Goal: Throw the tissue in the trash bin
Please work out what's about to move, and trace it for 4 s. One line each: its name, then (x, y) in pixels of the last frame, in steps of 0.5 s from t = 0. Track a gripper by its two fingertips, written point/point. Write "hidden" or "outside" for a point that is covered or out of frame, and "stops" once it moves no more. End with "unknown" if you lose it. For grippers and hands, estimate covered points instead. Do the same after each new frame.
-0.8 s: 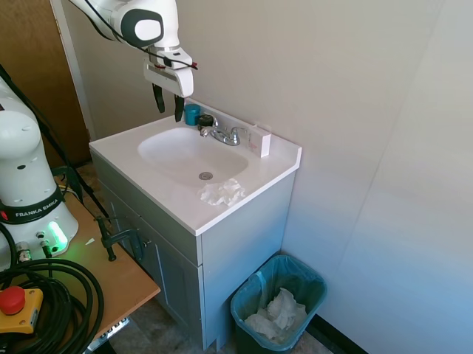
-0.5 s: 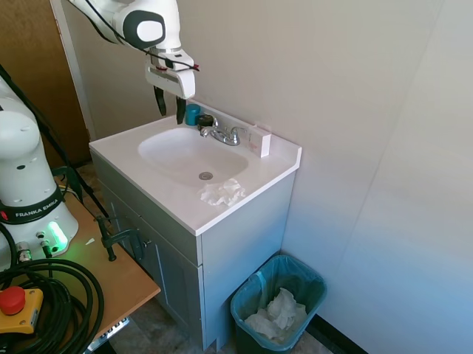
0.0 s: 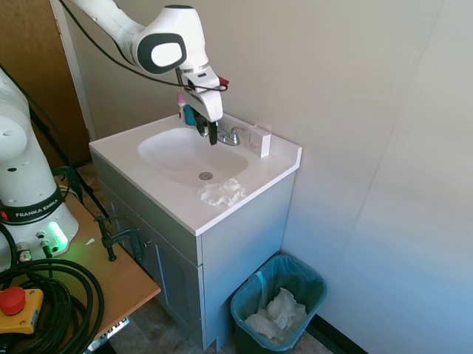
crumpled white tissue: (222, 192) (222, 192) (223, 192) (223, 191) (220, 188) (220, 178) (263, 176) (272, 214) (274, 211)
robot gripper with black fingers: (202, 133)/(213, 145) (215, 166)/(224, 181) (218, 176)/(227, 194) (221, 182)/(230, 202) (224, 189)/(227, 197) (221, 178)/(223, 183) (267, 177)/(268, 181) (274, 214)/(275, 218) (276, 212)/(277, 217)

